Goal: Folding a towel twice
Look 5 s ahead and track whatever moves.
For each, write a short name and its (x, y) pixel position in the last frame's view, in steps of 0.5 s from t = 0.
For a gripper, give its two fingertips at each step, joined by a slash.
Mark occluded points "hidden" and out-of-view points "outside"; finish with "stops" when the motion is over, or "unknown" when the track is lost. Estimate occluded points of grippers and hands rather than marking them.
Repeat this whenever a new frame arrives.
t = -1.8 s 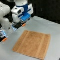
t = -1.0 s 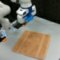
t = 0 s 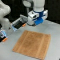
gripper: (34, 26)/(41, 23) (38, 28)/(45, 25) (41, 29)/(48, 26) (45, 30)/(52, 28) (47, 32)/(53, 30) (48, 33)/(54, 31) (48, 35)/(54, 32) (48, 35)/(54, 33) (46, 36)/(52, 34) (46, 36)/(52, 34) (47, 37)/(52, 34)

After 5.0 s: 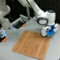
brown towel: (33, 44) (33, 44) (33, 44) (33, 44) (33, 44) (33, 44) (31, 43) (28, 43) (27, 42) (26, 41) (25, 41)
gripper: (47, 37)/(52, 34) (47, 37)/(52, 35) (48, 37)/(49, 36) (48, 36)/(48, 36) (48, 34)/(48, 34) (45, 34)/(46, 34) (40, 33)/(40, 32) (33, 32)/(33, 32) (29, 31)/(29, 31) (27, 30)/(27, 30) (25, 29)/(25, 29)

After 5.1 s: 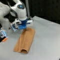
gripper: (25, 29)/(25, 29) (24, 28)/(25, 28) (24, 29)/(26, 29) (22, 30)/(28, 29) (19, 25)/(26, 24) (22, 24)/(29, 22) (31, 25)/(37, 22) (34, 25)/(40, 24) (33, 27)/(39, 26) (33, 29)/(39, 27) (33, 30)/(38, 28)

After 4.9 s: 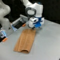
brown towel: (25, 41) (25, 41) (25, 41) (25, 41) (25, 41) (25, 41) (25, 41) (25, 42) (25, 43) (25, 44) (25, 45)
gripper: (33, 30)/(39, 28) (32, 31)/(37, 29) (32, 32)/(37, 30) (32, 32)/(37, 30) (32, 32)/(37, 30) (34, 31)/(35, 31) (34, 31)/(34, 30) (32, 29)/(32, 28) (31, 30)/(31, 30) (30, 33)/(30, 33) (28, 36)/(28, 36)

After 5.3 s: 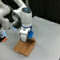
brown towel: (25, 45) (24, 45) (24, 46) (24, 46) (24, 46) stops
gripper: (27, 38)/(27, 37) (25, 42)/(25, 41) (26, 45)/(26, 45) (27, 46)/(27, 46) (26, 49)/(26, 48) (26, 50)/(26, 49) (26, 51)/(26, 50) (25, 54)/(26, 49) (24, 56)/(25, 48) (20, 55)/(22, 46) (18, 51)/(20, 42)

